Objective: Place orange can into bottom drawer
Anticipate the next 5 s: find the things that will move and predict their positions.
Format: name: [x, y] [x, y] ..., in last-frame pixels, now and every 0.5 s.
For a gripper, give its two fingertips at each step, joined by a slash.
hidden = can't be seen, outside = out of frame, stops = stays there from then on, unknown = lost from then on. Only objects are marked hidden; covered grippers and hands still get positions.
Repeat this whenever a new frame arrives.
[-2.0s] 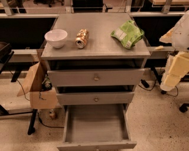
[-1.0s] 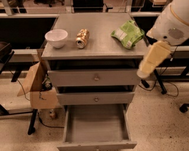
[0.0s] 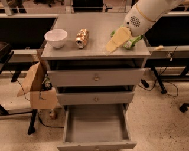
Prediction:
robot gripper with yellow fingers: [106, 53]/[130, 37] [97, 43]/[124, 37] [89, 34]/[118, 37] [81, 26]/[111, 37] [72, 20]/[104, 35] [65, 22]/[98, 34] [58, 26]/[92, 37] [61, 28]/[94, 39] [63, 31]/[95, 42] [68, 37]/[99, 45] [74, 40]/[102, 47]

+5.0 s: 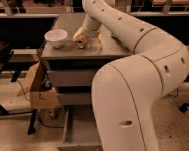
orange can: [82, 39] [83, 36] [84, 33] [87, 32] [94, 36] [105, 40] [110, 43] [109, 43] [106, 44] [103, 59] [97, 78]
robot gripper with yellow fingers: [74, 40]/[102, 47] [75, 37]/[98, 43] [76, 35]/[95, 39] [80, 34]/[95, 38] [88, 38]/[102, 42] [101, 41]/[115, 47] [109, 44]/[121, 49] [107, 44]/[119, 49] [104, 46]/[116, 51] [102, 60]/[112, 66] [95, 80]/[104, 84]

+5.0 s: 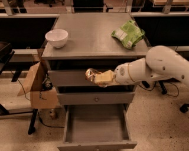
orange can: [97, 78] [92, 87] [92, 87] [92, 98] [92, 109] [92, 116] [91, 117] [90, 120] [89, 122] [91, 123] [91, 123]
robot gripper with yellow fingers: [95, 80]/[104, 84] [89, 88]/[99, 93] [89, 88]/[98, 93] [89, 99]/[98, 104] [89, 110]/[98, 114] [90, 118]/[97, 122] [89, 119]/[97, 123] [88, 120]/[96, 125] [87, 121]/[94, 127] [87, 122]/[95, 128] [88, 123]/[96, 129]

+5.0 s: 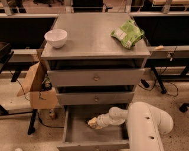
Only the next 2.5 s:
orange can: [91, 123] [91, 133] [90, 136] stops
robot gripper with yellow fingers: [88, 123]/[96, 129] [86, 120]/[100, 130] [87, 119]/[104, 132] [98, 119]/[114, 132] [112, 119]/[129, 133] [117, 121]/[137, 136]

